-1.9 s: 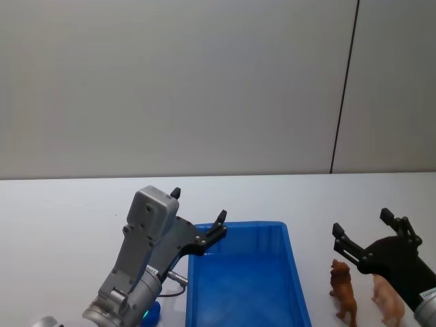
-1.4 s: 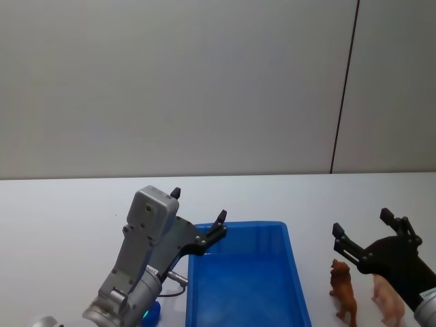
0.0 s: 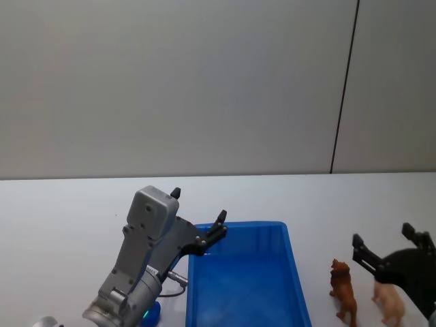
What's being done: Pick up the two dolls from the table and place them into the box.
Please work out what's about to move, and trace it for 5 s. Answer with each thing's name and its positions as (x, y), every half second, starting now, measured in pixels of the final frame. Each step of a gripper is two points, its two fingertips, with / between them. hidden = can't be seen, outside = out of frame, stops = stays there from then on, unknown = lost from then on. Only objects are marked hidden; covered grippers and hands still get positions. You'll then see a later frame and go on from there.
pink toy pig: (388, 298) (388, 298) (388, 298) (387, 294) (379, 274) (371, 255) (328, 272) (275, 298) (243, 314) stops
robot's right gripper: (357, 240)/(404, 229) (374, 266)/(421, 257) (378, 293)/(424, 286) (377, 301)/(411, 295) (378, 294)/(393, 291) (366, 260)/(382, 257) (320, 236)/(336, 232) (267, 242)/(286, 233) (257, 247)/(294, 233) (293, 245)/(335, 233) (319, 261)/(363, 252)

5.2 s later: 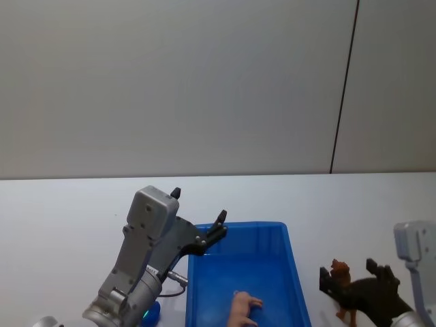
brown toy lion: (343, 291) (343, 291) (343, 290) (326, 259) (308, 234) (270, 286) (269, 286) stops
robot's left gripper: (177, 192)/(221, 213) (177, 192)/(221, 213) (177, 192)/(221, 213) (177, 192)/(221, 213) (177, 192)/(221, 213) (177, 192)/(221, 213) (177, 192)/(221, 213) (177, 192)/(221, 213) (164, 201)/(208, 221) (140, 228)/(182, 246) (123, 261)/(164, 276)
robot's right gripper: (322, 273)/(366, 264) (324, 297)/(363, 289) (331, 304)/(352, 300) (334, 277)/(347, 274) (301, 241)/(314, 237) (258, 238)/(281, 228) (267, 242)/(308, 227) (302, 244)/(345, 233) (315, 245)/(360, 235) (319, 245)/(365, 236) (321, 245)/(366, 236)

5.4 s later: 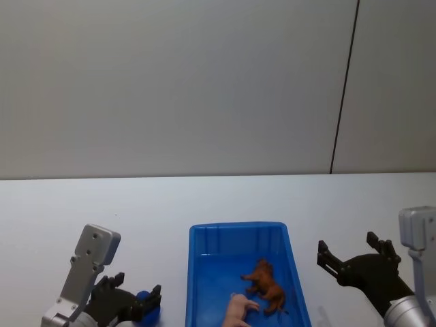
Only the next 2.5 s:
round blue toy: (146, 309) (148, 300) (149, 290) (164, 251) (199, 234) (223, 268)
robot's left gripper: (121, 278)/(155, 291) (133, 291)/(148, 297) (141, 275)/(151, 279) (159, 236)/(167, 239) (192, 217)/(203, 223) (205, 208)/(234, 225)

